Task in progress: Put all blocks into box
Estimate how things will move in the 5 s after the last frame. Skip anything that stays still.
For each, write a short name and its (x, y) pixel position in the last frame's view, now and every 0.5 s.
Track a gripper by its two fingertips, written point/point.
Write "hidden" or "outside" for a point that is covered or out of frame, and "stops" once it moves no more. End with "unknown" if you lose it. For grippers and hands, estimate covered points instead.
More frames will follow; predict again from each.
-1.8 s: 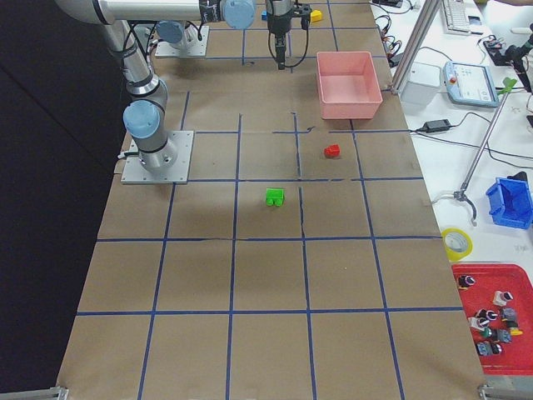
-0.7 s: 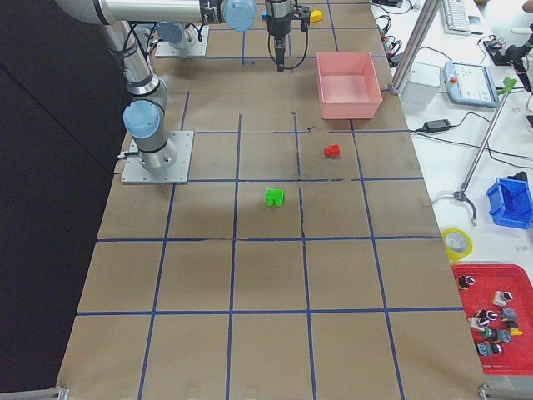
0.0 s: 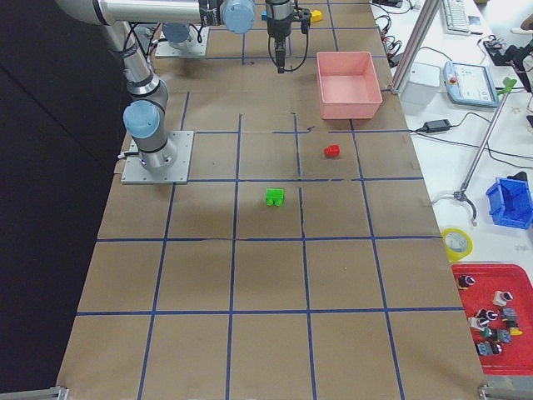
blue block: (270, 16) hidden hidden hidden (270, 16) (270, 16) (270, 16) (270, 16) (271, 14) (275, 9) (278, 4)
robot's left gripper: outside outside outside outside/(286, 1) (283, 9)/(280, 16) (279, 12)/(275, 19) (276, 15)/(273, 21) (276, 16)/(273, 22) (276, 17)/(273, 22) (278, 14)/(276, 19) outside/(288, 4)
robot's right gripper: (282, 59)/(282, 75) (283, 80)/(282, 96) (284, 97)/(286, 114) (284, 126)/(289, 145) (276, 158)/(277, 178) (271, 176)/(271, 197) (275, 185)/(274, 205) (277, 187)/(276, 207) (277, 188)/(277, 208) (276, 189)/(276, 208) (275, 192)/(275, 207)

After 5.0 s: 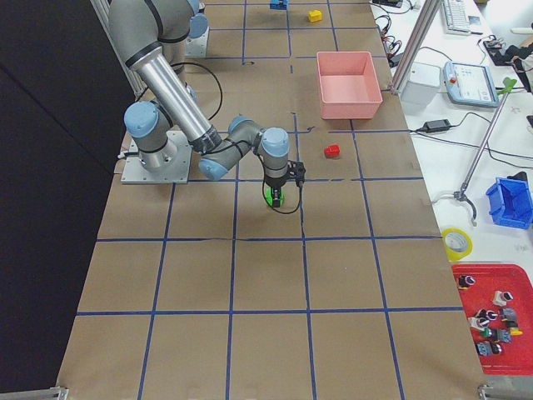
green block: (275, 197) (280, 192) (294, 179) (325, 152) (334, 124) (344, 95) (353, 66) (357, 78) (361, 90) (361, 97) (358, 100)
blue block: (278, 4) hidden hidden (349, 47) (348, 58) (347, 69) (346, 80) stops
robot's left gripper: outside/(288, 4) outside (334, 13)/(337, 18) (350, 43)/(356, 49) (350, 57)/(356, 64) (355, 45)/(364, 54) (350, 5)/(356, 14) outside outside outside/(329, 7) (313, 12)/(321, 19)
robot's right gripper: (275, 192)/(275, 207) (278, 189)/(278, 202) (301, 175)/(303, 189) (326, 147)/(331, 162) (346, 121)/(353, 133) (355, 95)/(363, 106) (356, 62)/(362, 73) (358, 45)/(362, 56) (359, 45)/(364, 57) (356, 44)/(364, 61) (349, 53)/(355, 72)

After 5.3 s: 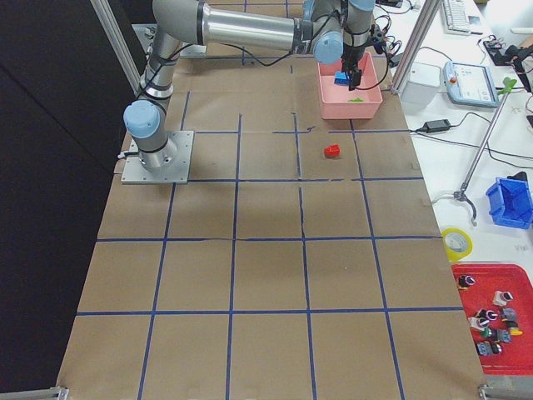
red block: (331, 151) (331, 151) (331, 151) (331, 151) (331, 150) (331, 146) (334, 135) (336, 125) (340, 114) (344, 103) (346, 84)
yellow block: hidden hidden (313, 14) (315, 8) hidden hidden hidden hidden hidden (361, 75) (359, 75)
robot's left gripper: (310, 16)/(318, 23) (310, 14)/(317, 21) (311, 16)/(316, 21) (312, 13)/(317, 18) outside outside (342, 3)/(344, 9) (343, 44)/(345, 51) (348, 59)/(350, 66) (354, 41)/(358, 52) (336, 1)/(338, 13)
robot's right gripper: (345, 73)/(351, 90) (331, 110)/(337, 127) (327, 133)/(331, 150) (330, 143)/(334, 160) (333, 146)/(335, 156) (336, 145)/(338, 151) (346, 130)/(347, 137) (341, 119)/(343, 126) (343, 112)/(345, 119) (348, 102)/(350, 109) (348, 75)/(349, 82)

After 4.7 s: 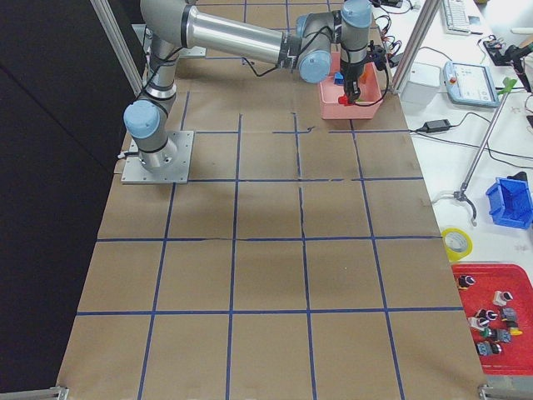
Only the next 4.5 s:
red block: (346, 100) (347, 76) (346, 73) (345, 80) (344, 88) stops
robot's left gripper: (351, 27)/(355, 39) outside/(326, 6) outside outside stops
robot's right gripper: (349, 94)/(351, 100) (350, 68)/(351, 75) (354, 60)/(355, 68) (352, 55)/(355, 74) (345, 52)/(347, 71) (323, 43)/(328, 60) (288, 32)/(292, 49) (264, 47)/(267, 64) stops

